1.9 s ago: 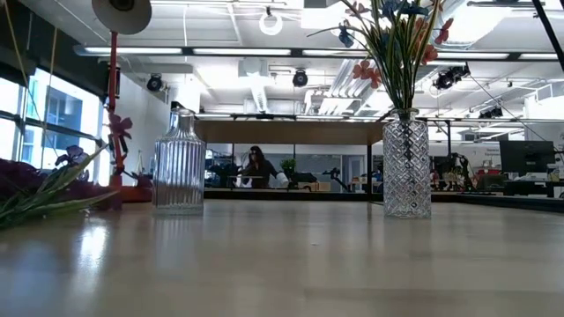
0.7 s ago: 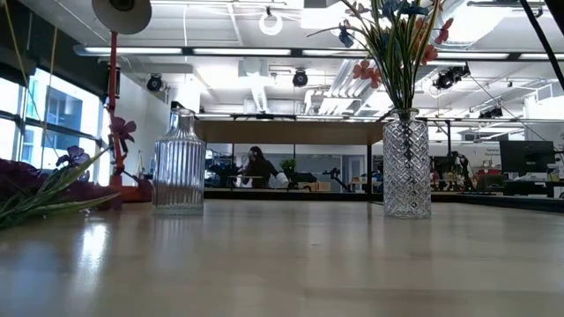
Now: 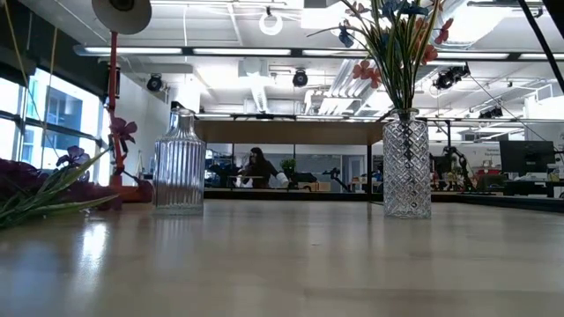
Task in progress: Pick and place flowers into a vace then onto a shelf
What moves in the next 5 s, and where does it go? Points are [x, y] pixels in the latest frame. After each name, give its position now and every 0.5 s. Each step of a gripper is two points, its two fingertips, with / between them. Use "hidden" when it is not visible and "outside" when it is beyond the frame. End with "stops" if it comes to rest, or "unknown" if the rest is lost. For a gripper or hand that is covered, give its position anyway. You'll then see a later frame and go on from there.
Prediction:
pink and red flower bunch: hidden hidden hidden hidden [135, 4] [146, 4] hidden hidden [184, 4] [182, 7] [190, 22]
robot's left gripper: outside outside outside outside outside outside outside outside outside outside [230, 21]/[230, 19]

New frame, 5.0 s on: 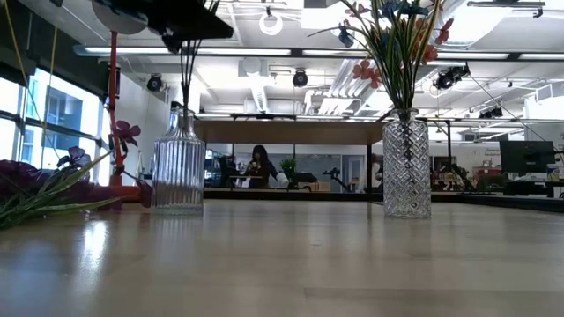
pink and red flower bunch: [190, 22] [190, 35] [192, 55] [181, 47] [178, 51] [181, 60] stops
robot's left gripper: [230, 21]/[230, 19] [221, 48]/[221, 44] [214, 67]/[215, 53] [198, 66]/[194, 47] [180, 56]/[176, 33] [161, 57]/[153, 27] [103, 57]/[95, 14] outside outside outside [35, 126]/outside

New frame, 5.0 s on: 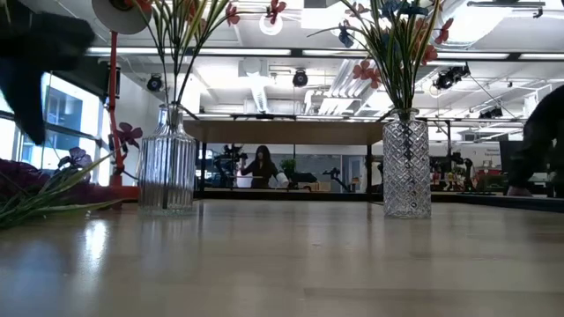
purple flower bunch: [40, 188] [40, 188] [35, 188] [13, 116] [44, 27] hidden hidden hidden hidden [40, 13] hidden
robot's left gripper: [35, 126]/outside [42, 176]/outside outside [7, 145]/outside outside outside outside outside outside outside outside

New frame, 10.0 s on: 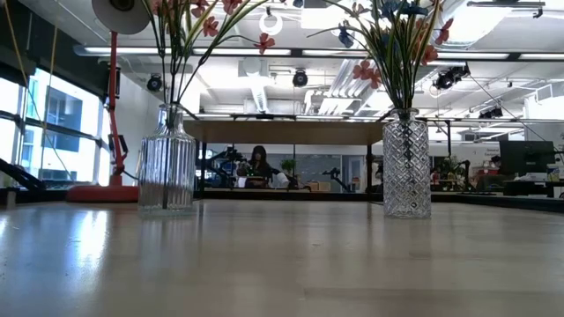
ribbed glass vase: [168, 163] [168, 163] [168, 163] [168, 163] [168, 163] [168, 163] [167, 163] [166, 162] [156, 161] [144, 161] [134, 159]
pink and red flower bunch: [190, 67] [190, 67] [190, 67] [190, 67] [189, 66] [189, 65] [185, 60] [182, 56] [173, 53] [163, 50] [154, 48]
purple flower bunch: hidden hidden [130, 4] [147, 5] [152, 7] [156, 9] [163, 21] [170, 33] [165, 35] [155, 34] [148, 33]
robot's left gripper: outside outside outside outside outside outside [173, 48]/[177, 47] [186, 42]/[189, 41] [179, 51]/[180, 51] [169, 45]/[170, 45] [165, 49]/[166, 49]
robot's right gripper: outside outside outside outside outside outside outside outside [91, 94]/[183, 105] [73, 104]/[145, 105] [92, 134]/[157, 130]

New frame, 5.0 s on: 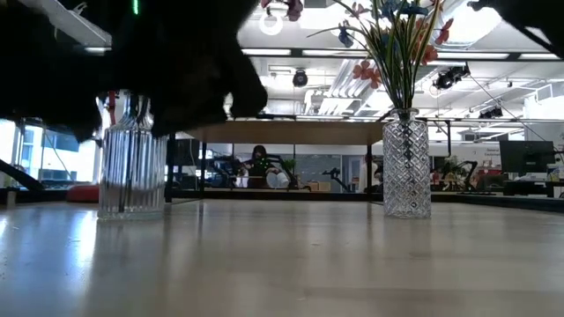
ribbed glass vase: [134, 159] [122, 156] [125, 157] [116, 159] [108, 161] [109, 160] [117, 159] [116, 159] [115, 159] [112, 158] [109, 157]
pink and red flower bunch: [154, 48] [150, 46] [149, 47] [141, 50] [134, 52] [132, 49] [134, 48] [133, 47] [132, 45] stops
purple flower bunch: [148, 33] [145, 33] [143, 34] [136, 34] [129, 35] [126, 32] [127, 27] stops
robot's left gripper: [165, 49]/[166, 49] [167, 48]/[167, 47] [164, 51]/[164, 50] [157, 48]/[157, 47] [146, 38]/[146, 36] [146, 37]/[147, 35] [149, 48]/[151, 45] [149, 50]/[150, 48] [151, 46]/[152, 42] [149, 30]/[150, 24] [146, 45]/[148, 25]
robot's right gripper: [92, 134]/[157, 130] [112, 138]/[169, 132] [112, 143]/[164, 138] [118, 144]/[155, 140] [79, 105]/[130, 93] [92, 89]/[158, 81] [74, 65]/[151, 57] [66, 65]/[147, 64] [60, 67]/[144, 66] [112, 101]/[175, 92] [97, 118]/[160, 107]

